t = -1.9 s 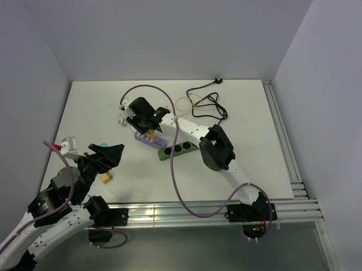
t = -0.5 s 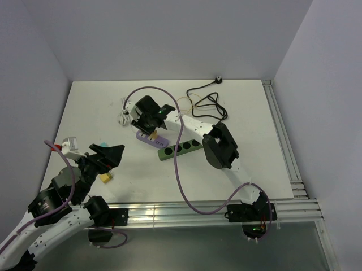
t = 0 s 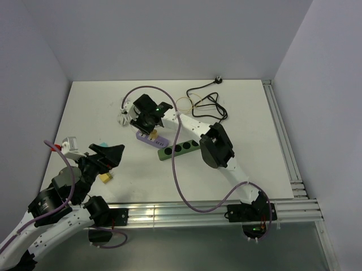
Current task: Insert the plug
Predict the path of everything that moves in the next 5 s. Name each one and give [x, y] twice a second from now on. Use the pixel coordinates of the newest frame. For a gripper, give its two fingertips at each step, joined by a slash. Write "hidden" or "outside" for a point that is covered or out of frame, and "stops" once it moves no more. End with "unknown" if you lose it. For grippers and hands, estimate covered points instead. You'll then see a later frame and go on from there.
teal plug adapter: [103, 148] [103, 148] [103, 148] hidden hidden [103, 148] [103, 148] [103, 148] [103, 148] [109, 140] [122, 132]
robot's left gripper: [109, 151]/[122, 145] [110, 152]/[124, 146] [111, 153]/[124, 146] [118, 159]/[135, 149] [103, 146]/[123, 135] [96, 148]/[113, 136] [95, 152]/[108, 140] [95, 154]/[106, 144] [98, 152]/[105, 145] [100, 151]/[107, 145] [120, 131]/[127, 126]
robot's right gripper: [144, 133]/[146, 128] [143, 133]/[146, 129] [141, 134]/[147, 126] [142, 121]/[152, 112] [170, 123]/[188, 117] [181, 134]/[199, 128] [182, 141]/[199, 136] [182, 142]/[199, 136] [182, 142]/[199, 136] [182, 144]/[198, 138] [175, 146]/[190, 142]

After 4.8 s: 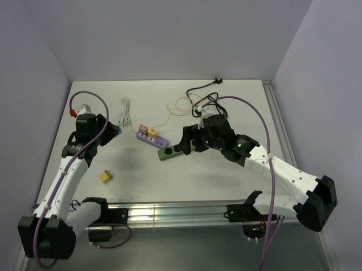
teal plug adapter: [116, 130] [136, 136] [155, 141] [165, 146] [167, 149] [167, 150] [167, 151] [169, 152] [178, 154] [179, 157] [178, 159]
robot's left gripper: [111, 134]/[118, 128] [144, 136]/[150, 135] [157, 142]/[163, 143] [160, 143]/[167, 146] [160, 146]/[167, 149] [160, 148]/[167, 151] [156, 147]/[164, 151] [147, 143]/[163, 150] [155, 149]/[165, 155] [166, 155]/[172, 164] [171, 158]/[174, 167]
robot's right gripper: [178, 146]/[195, 140] [169, 143]/[182, 141] [168, 135]/[179, 138] [160, 139]/[172, 141] [160, 145]/[169, 146] [160, 147]/[165, 148] [158, 148]/[163, 148] [163, 148]/[168, 148] [173, 149]/[177, 147] [174, 156]/[176, 153] [173, 159]/[174, 156]

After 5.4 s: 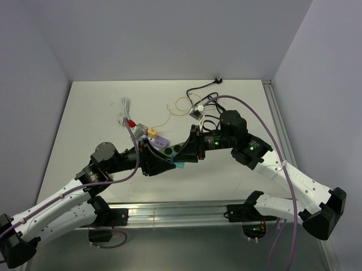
teal plug adapter: [178, 161] [176, 158] [174, 154] [177, 147] [180, 140] [189, 138] [194, 137] stops
robot's left gripper: [174, 161]/[175, 165] [174, 160]/[175, 163] [170, 157]/[171, 159] [170, 154]/[171, 156] [153, 149]/[162, 151] [140, 148]/[154, 147] [143, 148]/[158, 146] [141, 147]/[157, 146] stops
robot's right gripper: [173, 159]/[174, 156] [172, 159]/[175, 153] [173, 156]/[176, 153] [169, 152]/[171, 150] [173, 142]/[177, 143] [192, 137]/[197, 141] [192, 136]/[196, 140] [195, 137]/[197, 142] stops

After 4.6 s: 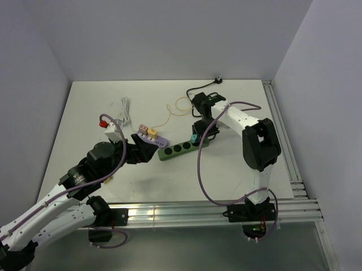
robot's left gripper: [140, 146]/[157, 146] [140, 146]/[156, 146] [140, 146]/[156, 146] [140, 146]/[156, 146] [140, 147]/[156, 146] [136, 146]/[153, 145] [125, 146]/[144, 139] [117, 160]/[131, 145] [111, 176]/[115, 155] [101, 174]/[102, 153] [106, 182]/[108, 163]
robot's right gripper: [195, 137]/[197, 142] [196, 137]/[198, 142] [195, 138]/[198, 142] [195, 139]/[197, 144] [196, 138]/[201, 146] [193, 123]/[206, 138] [188, 126]/[208, 130] [185, 150]/[202, 149] [185, 154]/[201, 150] stops

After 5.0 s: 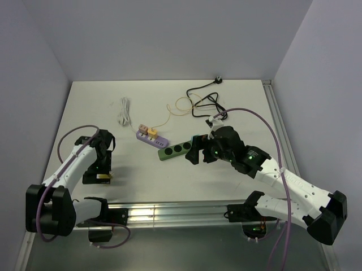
yellow plug adapter: [106, 177] [106, 177] [106, 177] [106, 178] [110, 171] [123, 151] [147, 143] [155, 148] [166, 152] [171, 156] [175, 159]
robot's left gripper: [107, 183]/[108, 164] [107, 183]/[106, 164] [106, 184]/[103, 166] [106, 184]/[105, 175] [106, 183]/[107, 174] [122, 150]/[126, 143] [147, 144]/[152, 141] [153, 148]/[159, 149] [165, 153]/[171, 158] [170, 154]/[176, 160] [172, 157]/[178, 164]
robot's right gripper: [186, 156]/[202, 152] [186, 156]/[202, 152] [186, 157]/[201, 153] [186, 157]/[201, 153] [186, 157]/[202, 153] [179, 152]/[195, 149] [160, 145]/[175, 142] [162, 145]/[175, 146] [165, 145]/[177, 146] [172, 154]/[182, 154] [171, 159]/[180, 159]

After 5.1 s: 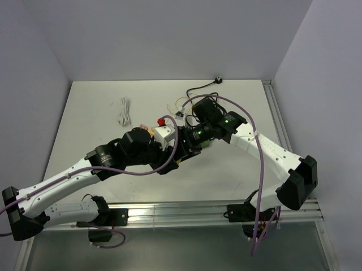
yellow plug adapter: [175, 159] [175, 161] [181, 152] [188, 143] [186, 140] hidden hidden hidden hidden hidden hidden
robot's left gripper: [172, 159]/[178, 166] [170, 161]/[176, 168] [152, 147]/[168, 160] [129, 142]/[147, 146] [129, 148]/[147, 145] [116, 151]/[132, 143] [88, 154]/[99, 139] [86, 154]/[97, 139] [88, 153]/[100, 139] [91, 153]/[103, 139] [91, 154]/[103, 140]
robot's right gripper: [170, 161]/[178, 161] [170, 164]/[174, 164] [173, 161]/[178, 161] [189, 140]/[194, 143] [181, 137]/[185, 141] [179, 137]/[182, 142] [180, 137]/[183, 142] [184, 142]/[187, 146] [187, 141]/[190, 146] stops

